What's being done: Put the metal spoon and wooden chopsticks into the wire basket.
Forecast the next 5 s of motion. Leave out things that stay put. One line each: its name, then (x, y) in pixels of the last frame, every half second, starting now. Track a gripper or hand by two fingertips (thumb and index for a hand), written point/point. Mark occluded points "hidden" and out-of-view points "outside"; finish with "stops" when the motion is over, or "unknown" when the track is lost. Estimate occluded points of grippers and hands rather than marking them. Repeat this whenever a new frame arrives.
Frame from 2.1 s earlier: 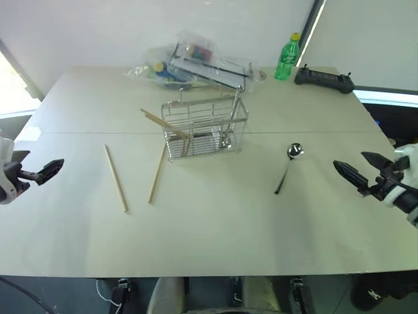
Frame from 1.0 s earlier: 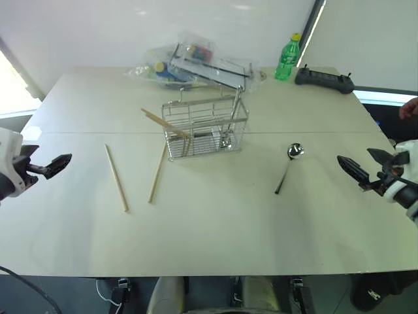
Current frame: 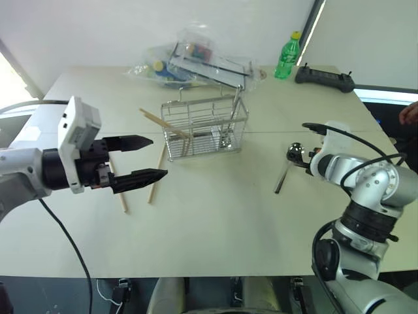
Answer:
metal spoon: (288, 167) (285, 166) (283, 166) (283, 166) (282, 164) (285, 103) (245, 53) (219, 82) (221, 112) (222, 116) (226, 117)
wooden chopstick: (116, 178) (113, 180) (110, 182) (110, 182) (108, 183) (107, 183) (107, 183) (107, 183) (107, 183) (109, 182) (112, 180)
wooden chopstick: (158, 171) (155, 172) (152, 173) (152, 173) (151, 174) (150, 175) (150, 175) (150, 175) (151, 174) (152, 173) (155, 172)
left gripper: (168, 171)/(153, 142) (173, 173)/(160, 142) (179, 175)/(165, 144) (181, 177)/(167, 145) (182, 176)/(168, 143) (184, 165)/(169, 134) (183, 149)/(166, 120) (181, 141)/(163, 114) (180, 131)/(161, 103) (131, 79)/(104, 65) (105, 90)/(75, 87)
right gripper: (288, 155)/(313, 152) (282, 151)/(307, 150) (273, 149)/(298, 151) (274, 156)/(296, 157) (278, 156)/(289, 157) (281, 97)/(286, 96) (242, 44)/(248, 43) (214, 55)/(224, 53) (225, 67)/(248, 63) (273, 94)/(292, 71) (287, 126)/(299, 93)
human hand: (408, 122)/(401, 123) (405, 121)/(398, 122) (401, 120)/(394, 122) (399, 120)/(391, 122) (395, 119)/(387, 121) (394, 116)/(386, 117) (395, 117)/(388, 118) (395, 119)/(388, 121) (397, 120)/(389, 122) outside outside

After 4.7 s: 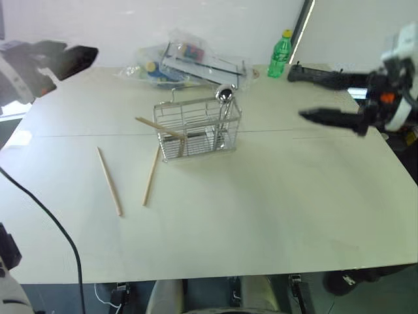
metal spoon: (222, 116) (228, 117) (231, 117) (232, 117) stops
wooden chopstick: (110, 182) (113, 179) (117, 177) (122, 175) (113, 124) (125, 46) (159, 24) (177, 43) (192, 80) (197, 102) (196, 103)
wooden chopstick: (152, 173) (156, 171) (159, 170) (161, 169) stops
left gripper: (99, 49)/(68, 44) (109, 117)/(79, 116) (117, 144)/(92, 146) (120, 145)/(106, 147) (99, 90)/(95, 91) (114, 20)/(110, 21) (155, 0)/(151, 0) (178, 0)/(173, 0) (200, 7)/(178, 5) (150, 5)/(115, 3) (136, 86)/(103, 82)
right gripper: (298, 113)/(311, 78) (280, 134)/(291, 103) (273, 150)/(285, 120) (275, 159)/(287, 129) (275, 156)/(288, 128) (273, 162)/(286, 135) (273, 166)/(288, 139) (273, 163)/(290, 137) (274, 161)/(292, 136) (274, 160)/(292, 135) (269, 157)/(285, 133)
human hand: outside outside outside (412, 135)/(405, 135) (416, 138)/(410, 138) (417, 143)/(413, 143) (417, 146)/(413, 146) (417, 147)/(414, 147) (417, 149)/(415, 149) (417, 149)/(414, 149) (417, 143)/(413, 143)

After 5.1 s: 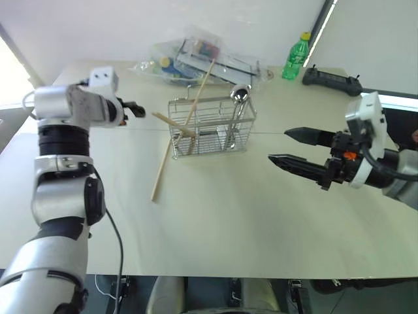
wooden chopstick: (163, 168) (163, 168) (163, 168) (163, 168) (163, 168) (162, 168) (159, 166) (148, 166) (113, 109) (147, 31) (174, 44)
left gripper: (144, 115)/(112, 110) (152, 136)/(121, 130) (163, 143)/(135, 134) (167, 148)/(141, 140) (171, 152)/(146, 144) (169, 154)/(150, 147) (162, 152)/(157, 151) (159, 152)/(155, 150) (112, 93)/(108, 93) (143, 16)/(139, 16) (178, 14)/(171, 14)
right gripper: (268, 156)/(283, 133) (261, 157)/(277, 133) (265, 149)/(279, 126) (265, 145)/(280, 122) (265, 139)/(281, 118) (264, 133)/(281, 113) (263, 130)/(281, 111) (263, 133)/(279, 114) (270, 148)/(287, 129) (271, 154)/(288, 135) (270, 151)/(289, 133)

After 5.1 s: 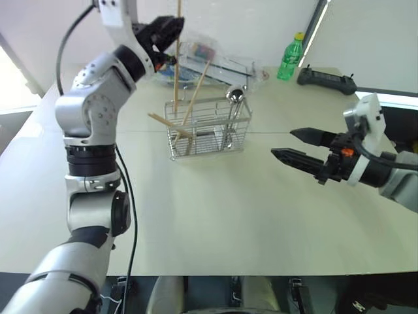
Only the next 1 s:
wooden chopstick: (178, 51) (184, 77) (189, 103)
left gripper: (184, 18)/(176, 17) (156, 71)/(144, 57) (129, 124)/(111, 97)
right gripper: (270, 150)/(289, 132) (276, 144)/(295, 125) (281, 137)/(300, 117)

